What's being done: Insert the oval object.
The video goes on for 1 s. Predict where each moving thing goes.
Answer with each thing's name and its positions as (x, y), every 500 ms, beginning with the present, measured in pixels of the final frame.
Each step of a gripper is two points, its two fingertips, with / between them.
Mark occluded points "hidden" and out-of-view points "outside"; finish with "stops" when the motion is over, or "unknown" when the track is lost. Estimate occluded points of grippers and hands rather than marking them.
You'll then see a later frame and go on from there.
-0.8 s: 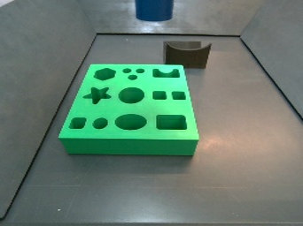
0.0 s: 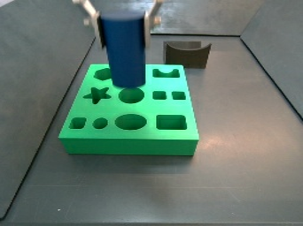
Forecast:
blue oval peg: (125, 50) (127, 87) (130, 99)
robot gripper: (103, 48)/(147, 47) (105, 88)/(147, 88) (109, 100)/(149, 101)

